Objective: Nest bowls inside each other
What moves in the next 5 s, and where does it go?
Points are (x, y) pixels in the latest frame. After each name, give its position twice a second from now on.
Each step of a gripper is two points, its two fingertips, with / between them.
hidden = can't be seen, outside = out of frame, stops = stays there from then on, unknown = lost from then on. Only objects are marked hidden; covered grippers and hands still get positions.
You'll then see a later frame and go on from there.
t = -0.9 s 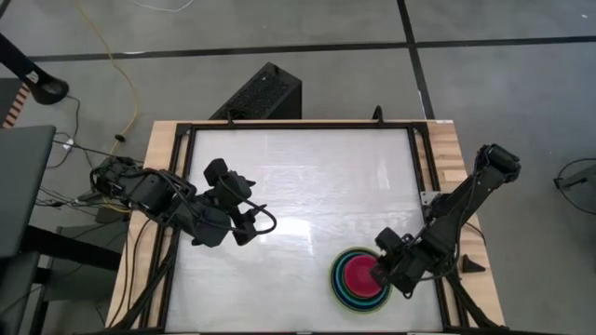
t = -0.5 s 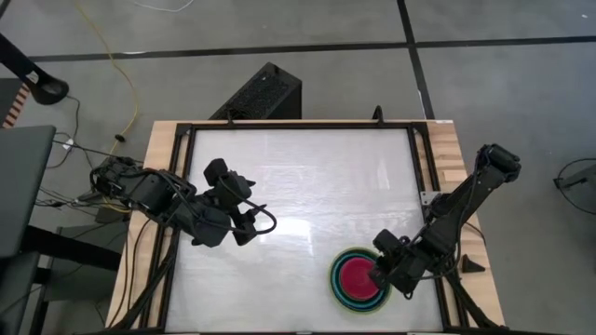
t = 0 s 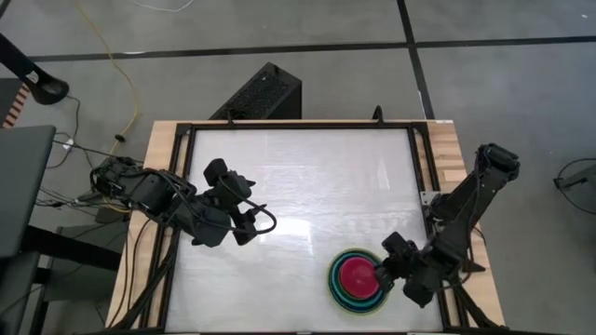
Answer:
robot's left gripper: (257, 184)/(267, 204) (257, 184)/(267, 204) (258, 180)/(268, 200) (258, 180)/(268, 199) (258, 180)/(268, 199) (259, 179)/(269, 198) (259, 178)/(269, 198) (238, 162)/(248, 182) (201, 160)/(210, 180) (197, 161)/(205, 175) (198, 163)/(204, 174)
robot's right gripper: (375, 269)/(375, 269) (377, 268)/(377, 268) (374, 270)/(380, 267) (373, 273)/(380, 269) (374, 274)/(375, 273) (369, 276)/(371, 274) (359, 278)/(369, 270) (363, 250)/(370, 240) (389, 214)/(390, 200) (411, 164)/(412, 151) (412, 155)/(413, 146)

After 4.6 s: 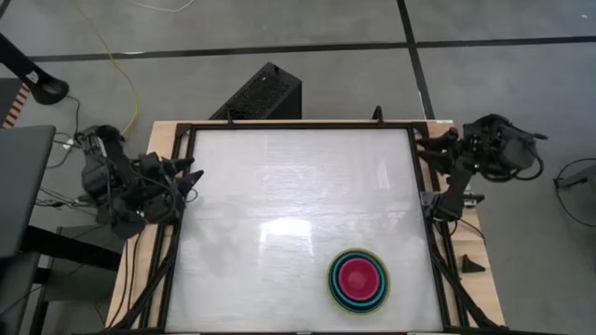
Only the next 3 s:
robot's left gripper: (197, 162)/(205, 174) (201, 168)/(207, 178) (214, 187)/(218, 196) (218, 195)/(223, 205) (226, 203)/(230, 213) (237, 192)/(242, 203) (240, 183)/(245, 193)
robot's right gripper: (413, 157)/(414, 146) (407, 163)/(408, 155) (391, 195)/(390, 189) (384, 207)/(383, 200) (373, 217)/(373, 207) (363, 209)/(362, 198) (364, 193)/(363, 185)

